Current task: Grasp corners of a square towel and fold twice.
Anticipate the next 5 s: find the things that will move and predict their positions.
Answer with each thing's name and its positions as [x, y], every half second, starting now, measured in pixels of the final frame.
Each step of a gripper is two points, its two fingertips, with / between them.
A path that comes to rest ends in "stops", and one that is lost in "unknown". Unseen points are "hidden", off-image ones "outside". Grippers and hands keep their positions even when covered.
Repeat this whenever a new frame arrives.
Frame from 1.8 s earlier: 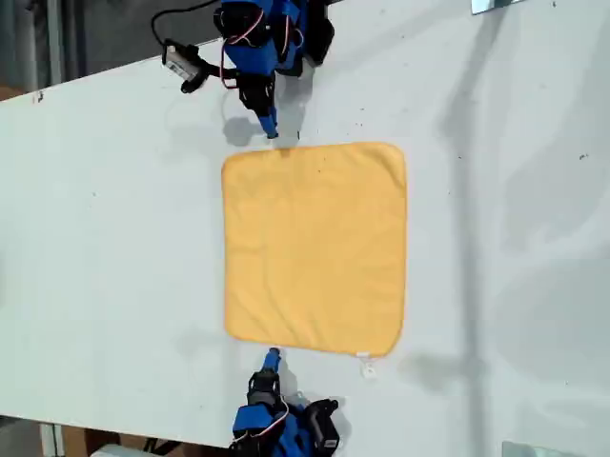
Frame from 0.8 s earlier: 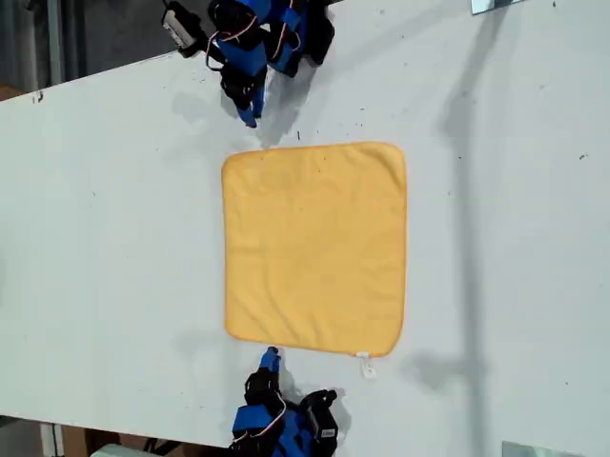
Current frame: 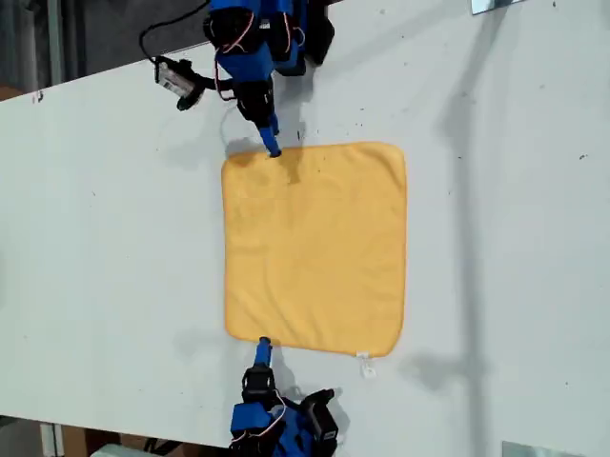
yellow square towel: [315, 248] [315, 248] [315, 248] [316, 250] [316, 250] [316, 250] [317, 250] [315, 249] [306, 242] [279, 244] [255, 245]
left gripper: [275, 155]/[276, 133] [368, 169]/[352, 148] [388, 179]/[373, 155] [392, 177]/[387, 169] [392, 177]/[387, 169] [392, 177]/[387, 169] [392, 177]/[387, 169] [390, 173]/[385, 165] [365, 167]/[361, 159] [296, 174]/[291, 167] [248, 175]/[243, 169]
right gripper: [264, 339]/[269, 348] [265, 339]/[270, 348] [267, 339]/[272, 348] [274, 340]/[279, 348] [320, 338]/[325, 349] [361, 337]/[365, 350] [376, 339]/[379, 352] [380, 334]/[383, 339] [348, 317]/[350, 323] [279, 315]/[281, 323] [233, 319]/[235, 327]

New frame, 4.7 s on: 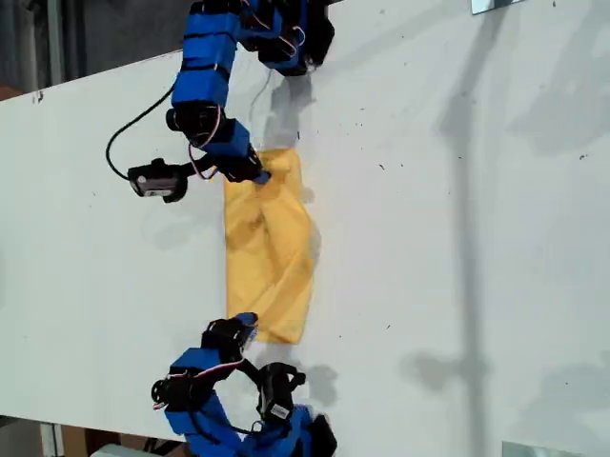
yellow square towel: [268, 246] [248, 244] [228, 243] [210, 242] [221, 242] [231, 243] [234, 244] [234, 243] [234, 242] [234, 241] [228, 222]
left gripper: [268, 177]/[263, 171] [238, 174]/[234, 168] [208, 171]/[204, 166] [182, 169]/[178, 163] [211, 173]/[205, 161] [236, 179]/[228, 161] [238, 180]/[229, 158] [232, 177]/[226, 146] [221, 182]/[216, 143] [234, 173]/[231, 137] [214, 164]/[212, 138]
right gripper: [254, 316]/[254, 325] [223, 321]/[225, 328] [192, 325]/[195, 331] [165, 329]/[169, 333] [198, 331]/[202, 337] [229, 327]/[231, 340] [239, 333]/[243, 351] [244, 350]/[251, 367] [248, 355]/[255, 368] [242, 360]/[251, 372] [241, 361]/[251, 373]

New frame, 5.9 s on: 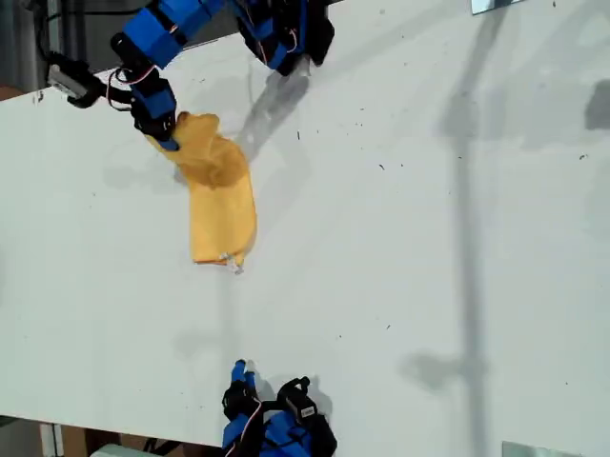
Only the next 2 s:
yellow square towel: [215, 188] [219, 214] [222, 218] stops
left gripper: [176, 148]/[176, 139] [199, 225]/[197, 217] [217, 247]/[212, 234] [219, 251]/[211, 222] [218, 194]/[215, 167]

